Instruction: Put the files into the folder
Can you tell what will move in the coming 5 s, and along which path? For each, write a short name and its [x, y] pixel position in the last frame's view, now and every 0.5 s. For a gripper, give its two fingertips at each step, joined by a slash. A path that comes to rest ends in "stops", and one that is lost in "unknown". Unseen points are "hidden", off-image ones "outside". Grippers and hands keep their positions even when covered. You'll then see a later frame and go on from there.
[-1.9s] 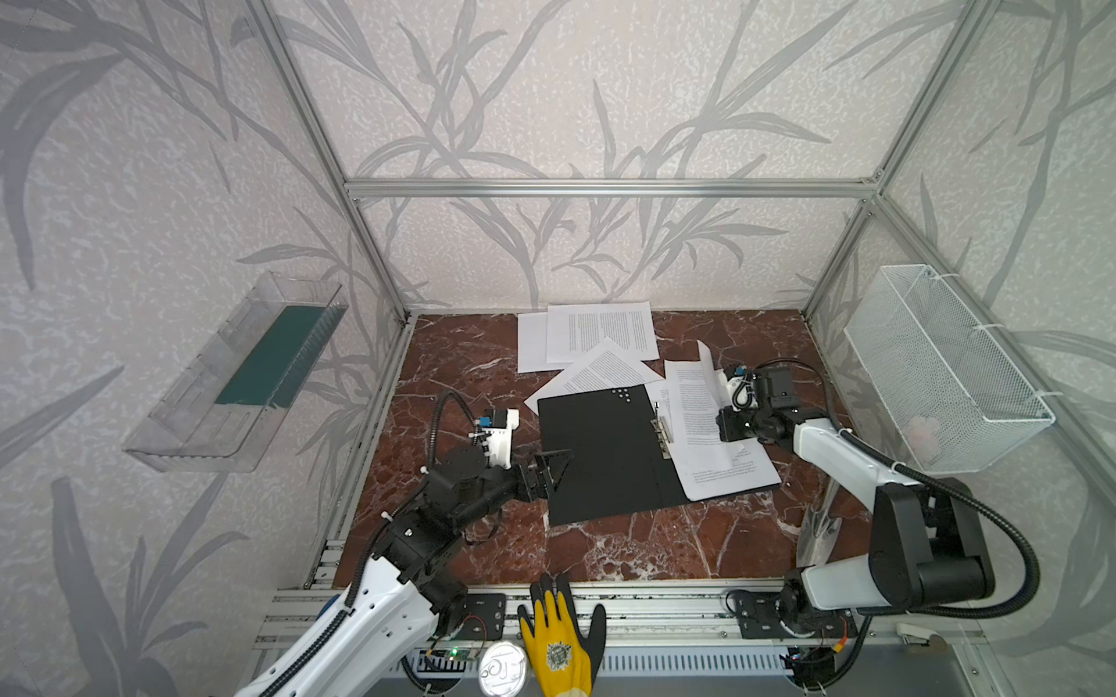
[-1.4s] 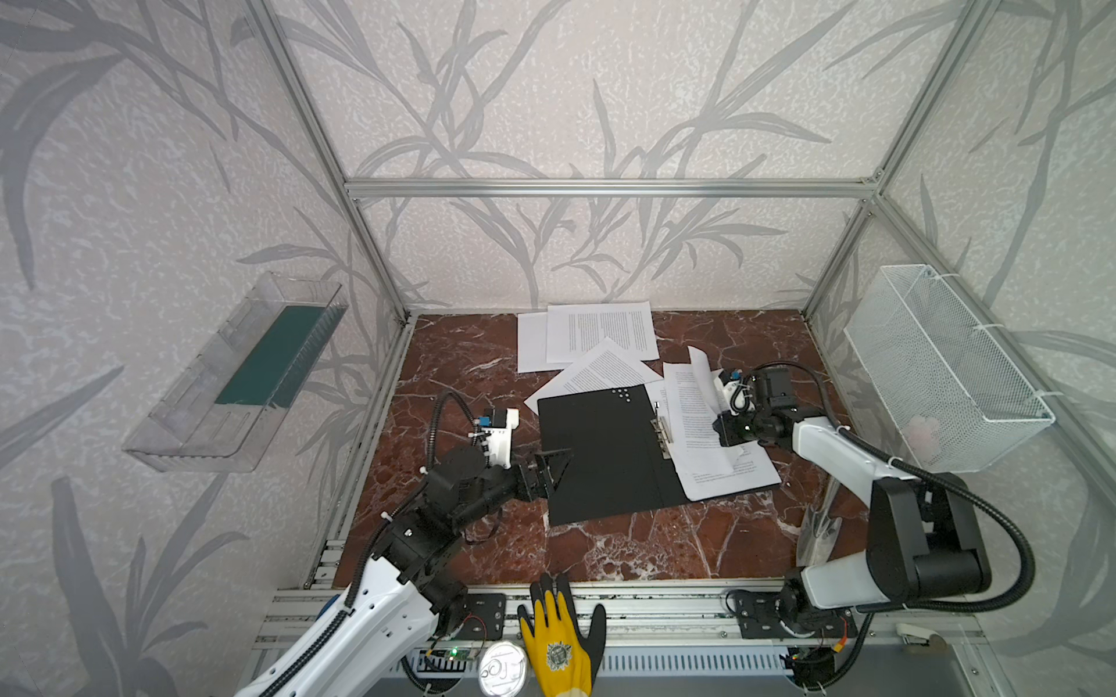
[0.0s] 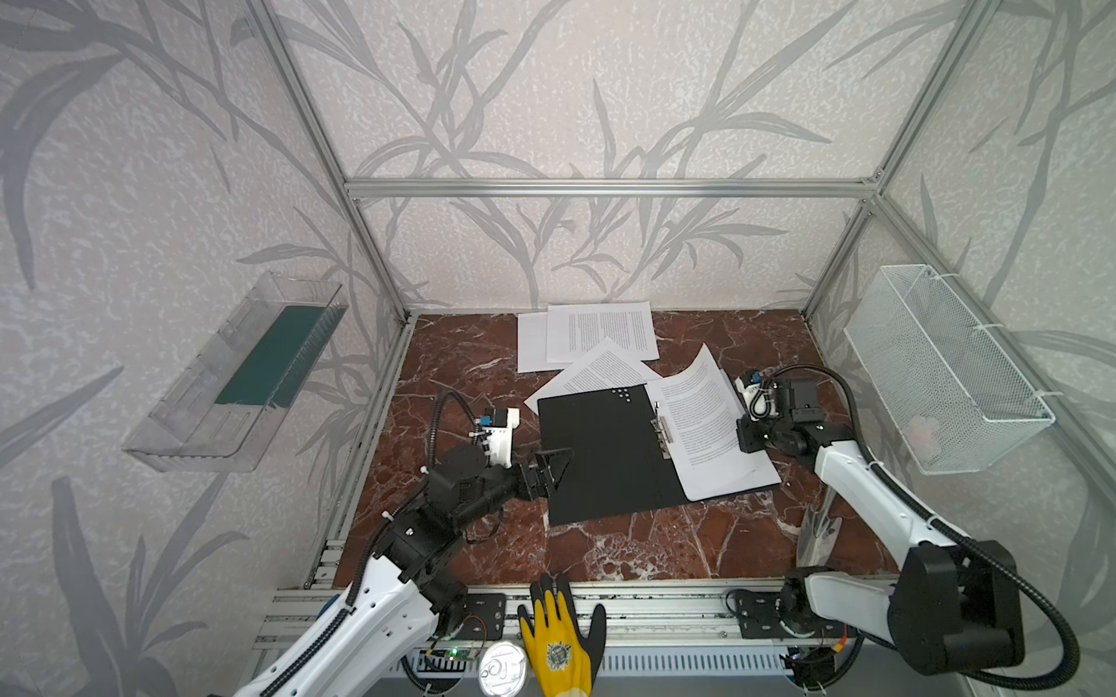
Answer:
black folder: [647, 446] [647, 446] [647, 446] [647, 446] [647, 446] [647, 446] [647, 446] [647, 446] [647, 446] [645, 446] [619, 464]
printed paper sheet: [708, 429] [707, 430] [706, 430] [708, 430] [709, 430] [711, 435] [711, 436] [711, 436] [711, 436] [706, 444] [684, 462]
robot's right gripper: [738, 426]/[739, 426] [736, 429]/[738, 428] [730, 429]/[732, 428] [734, 430]/[735, 430] [734, 431]/[741, 429] [732, 416]/[777, 415] [684, 404]/[722, 405] [657, 433]/[676, 431] [660, 434]/[667, 433] [656, 437]/[661, 436] [632, 452]/[637, 452]

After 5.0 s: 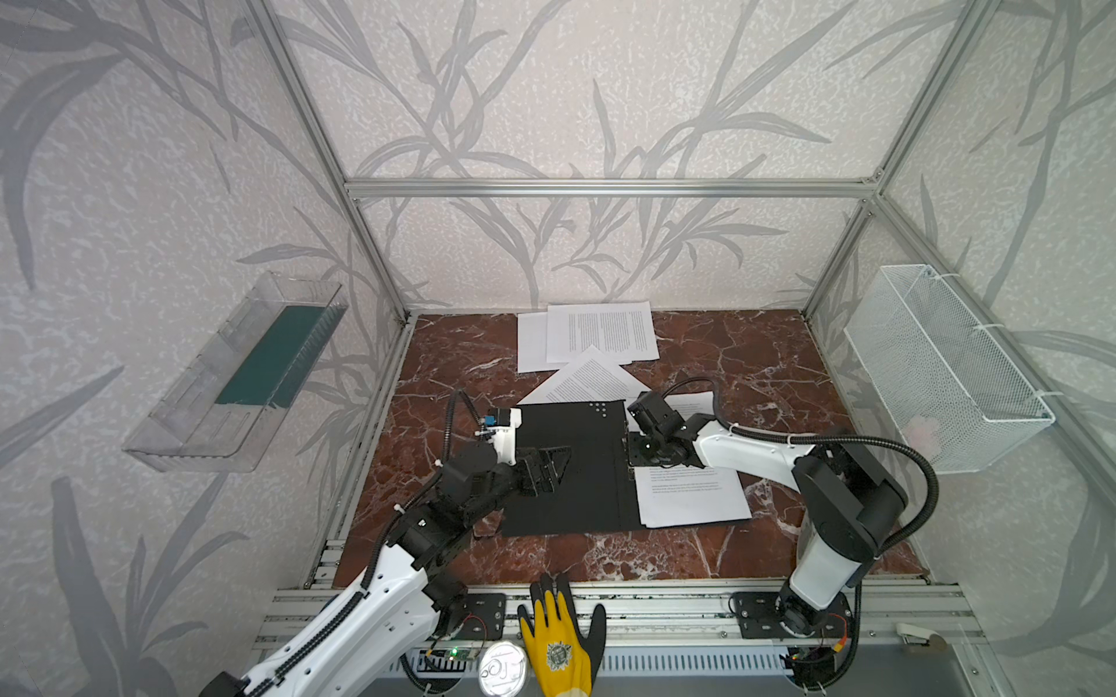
printed paper sheet: [584, 396] [581, 396] [581, 396] [581, 396] [580, 393] [577, 388] [573, 381] [569, 378] [567, 377] [567, 376] [572, 369]
robot's left gripper: [537, 451]/[571, 451] [536, 449]/[571, 450] [534, 449]/[568, 450] [557, 418]/[595, 410] [573, 376]/[605, 364] [589, 383]/[618, 371] [582, 364]/[609, 348] [576, 358]/[601, 341] stops
robot's right gripper: [632, 452]/[637, 452] [620, 457]/[625, 457] [608, 445]/[634, 445] [625, 379]/[659, 380] [627, 386]/[653, 389] [630, 384]/[655, 387] [628, 382]/[653, 386] [614, 372]/[637, 377] [599, 359]/[620, 366] [589, 372]/[607, 380] [594, 376]/[606, 383]

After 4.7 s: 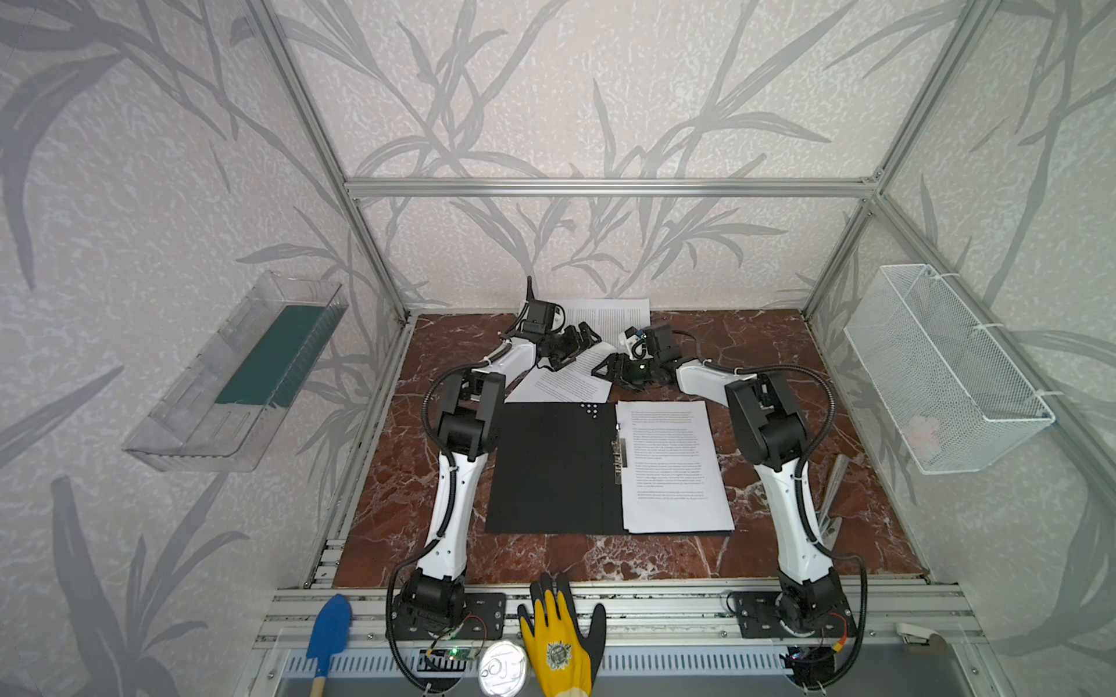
printed paper sheet: [567, 376] [576, 364] [585, 351] [599, 338] [629, 319] [635, 373] [647, 438] [663, 460] [674, 468] stops
robot's left gripper: [576, 357]/[600, 339] [576, 357]/[600, 339] [577, 353]/[600, 333] [578, 369]/[620, 367] [532, 438]/[575, 444] [525, 445]/[564, 451] stops
robot's right gripper: [591, 373]/[606, 382] [599, 376]/[607, 381] [608, 371]/[609, 371] [619, 332]/[619, 333] [636, 302]/[638, 302] [624, 357]/[625, 357] [687, 415]/[688, 415] [703, 449]/[704, 448] [695, 431]/[697, 430] [689, 435]/[691, 434] [686, 434]/[687, 433]

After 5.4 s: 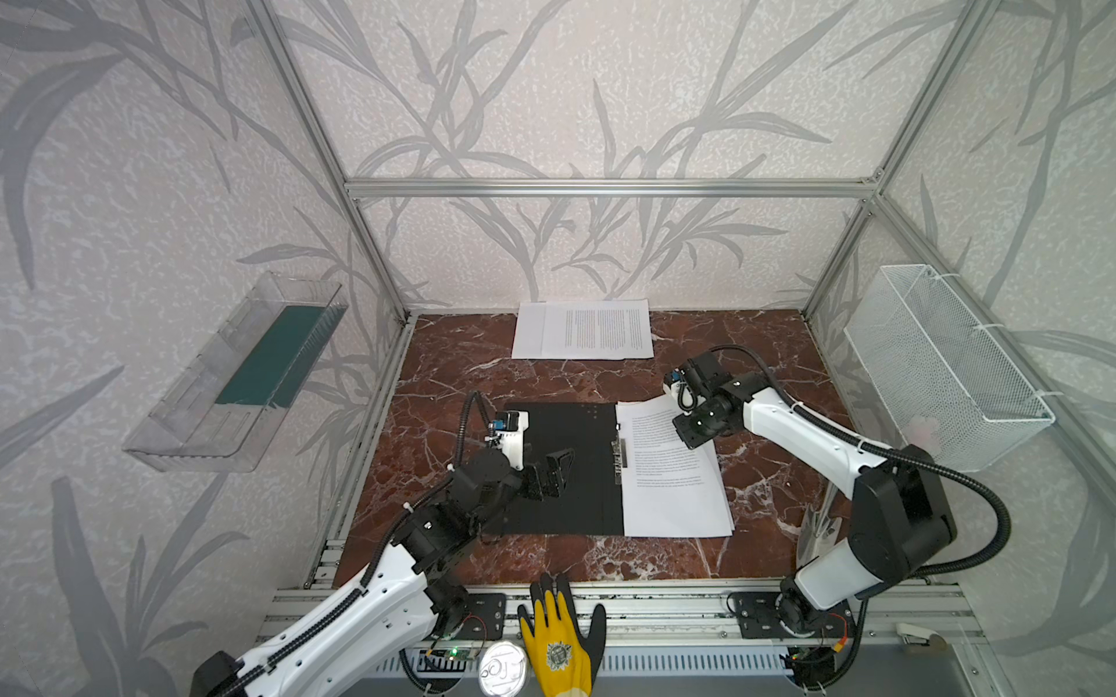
printed paper sheet: [596, 329] [596, 329] [596, 329] [596, 329] [596, 329] [598, 329] [610, 334] [621, 346] stops
printed paper sheet: [568, 331] [568, 331] [568, 331] [568, 331] [568, 331] [570, 332] [584, 340] [600, 357] stops
robot's left gripper: [533, 447]/[573, 453] [533, 447]/[573, 453] [532, 451]/[574, 453] [559, 385]/[599, 377] [545, 331]/[576, 320] [540, 336]/[566, 324] [553, 343]/[576, 328] [595, 382]/[620, 371] [590, 392]/[613, 379] [590, 358]/[613, 345] [590, 371]/[612, 356]
robot's right gripper: [684, 435]/[688, 433] [672, 433]/[707, 417] [697, 380]/[744, 375] [672, 407]/[712, 405] [675, 408]/[713, 407] [663, 415]/[698, 416] [670, 408]/[704, 412] [679, 383]/[711, 396] [671, 339]/[699, 354] [663, 339]/[686, 356] [667, 332]/[687, 350]

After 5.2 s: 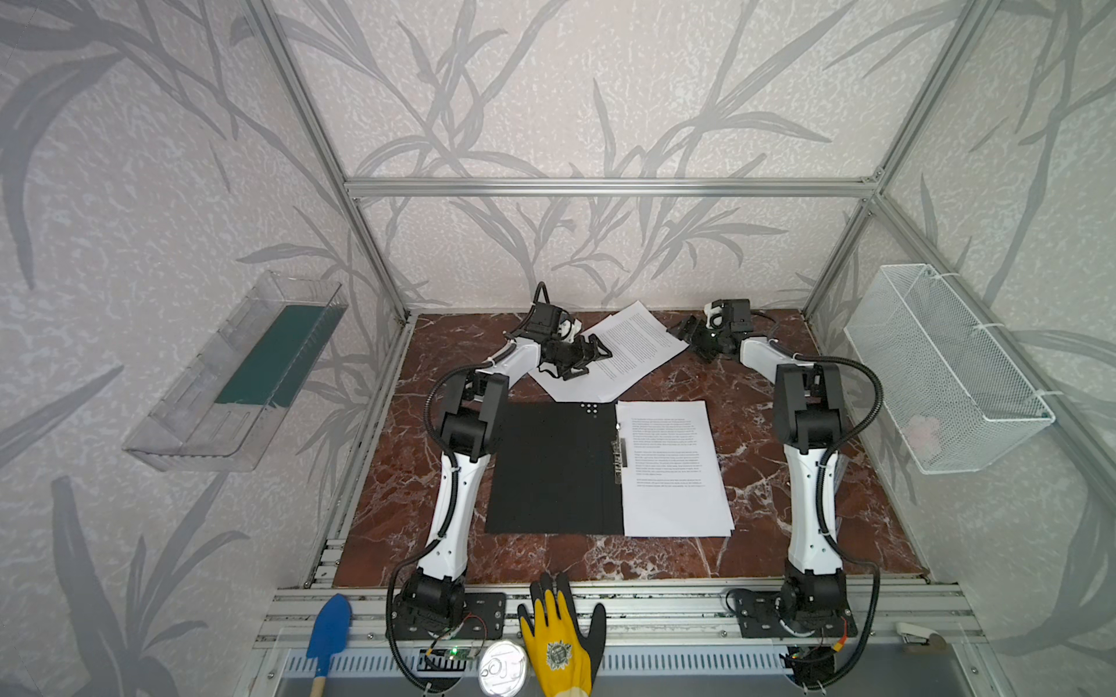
printed paper sheet: [624, 350] [620, 350] [618, 350] [619, 349] [626, 330] [639, 359] [653, 399] [665, 436] [668, 454] [670, 465] [670, 465]
robot's left gripper: [590, 369]/[612, 354] [589, 370]/[611, 355] [589, 370]/[611, 355] [590, 369]/[611, 354] [593, 361]/[611, 342] [572, 347]/[589, 332] [532, 424]/[557, 421] [500, 440]/[539, 453] [504, 459]/[544, 474] stops
robot's right gripper: [668, 329]/[686, 347] [655, 330]/[668, 346] [633, 330]/[647, 342] [624, 350]/[632, 359] [615, 338]/[616, 339] [613, 305]/[615, 306] [628, 394]/[629, 393] [692, 453]/[693, 453] [693, 469]/[694, 468] stops

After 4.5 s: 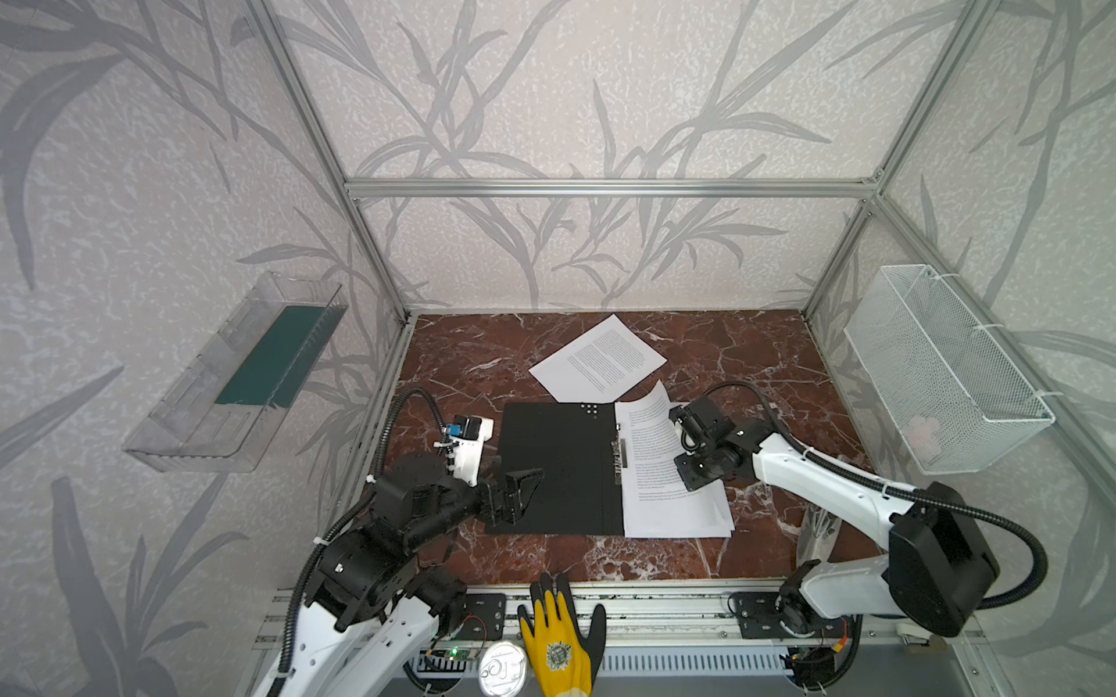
printed paper sheet: [596, 362] [596, 362] [596, 362] [596, 362] [596, 362] [596, 362] [596, 362] [598, 362] [604, 362] [615, 358] [623, 354]
robot's left gripper: [504, 459]/[544, 473] [504, 460]/[544, 474] [504, 460]/[544, 473] [503, 460]/[543, 473] [503, 460]/[543, 473] [524, 458]/[559, 466] [572, 416]/[606, 404] [576, 371]/[607, 358] [580, 378]/[608, 365] [592, 374]/[617, 359] [607, 372]/[630, 356]
robot's right gripper: [689, 471]/[690, 471] [687, 473]/[689, 472] [686, 474]/[688, 474] [686, 475]/[689, 473] [682, 477]/[705, 465] [693, 452]/[739, 436] [660, 419]/[701, 411] [655, 374]/[690, 380] [653, 366]/[682, 376] [645, 349]/[670, 366] [624, 344]/[647, 362]

